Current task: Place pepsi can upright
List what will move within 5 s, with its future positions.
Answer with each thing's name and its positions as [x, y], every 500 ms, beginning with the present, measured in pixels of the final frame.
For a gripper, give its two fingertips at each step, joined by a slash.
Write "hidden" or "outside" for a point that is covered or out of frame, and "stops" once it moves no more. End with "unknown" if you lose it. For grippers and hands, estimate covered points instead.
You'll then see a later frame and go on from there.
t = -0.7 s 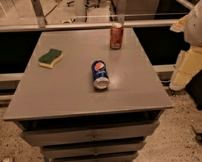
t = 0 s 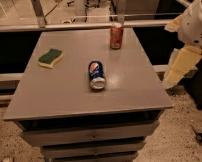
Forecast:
blue pepsi can: [97, 75] [97, 75] [97, 75] [97, 75] [96, 75] [98, 75] [96, 75] [96, 73] [99, 64] [103, 54] [108, 49]
robot gripper: [165, 87]/[165, 28] [135, 77]/[144, 31] [105, 68]/[124, 34] [91, 71]/[118, 44] [78, 74]/[113, 53] [75, 77]/[115, 60] [78, 79]/[113, 67] [85, 76]/[107, 69] [89, 66]/[107, 60] [93, 55]/[110, 49] [95, 48]/[109, 43]

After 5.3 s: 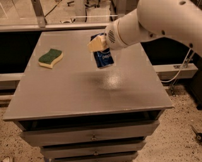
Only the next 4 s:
blue pepsi can: [102, 51] [106, 48] [107, 50] [106, 53] [103, 59] [101, 66] [100, 70] [100, 73] [100, 73]
robot gripper: [88, 49]/[101, 41] [95, 44]/[103, 37] [97, 45]/[103, 38] [96, 49]/[103, 41] [93, 57]/[102, 47] [90, 66]/[100, 53] [88, 72]/[100, 56] [91, 77]/[107, 56] [104, 80]/[128, 53]

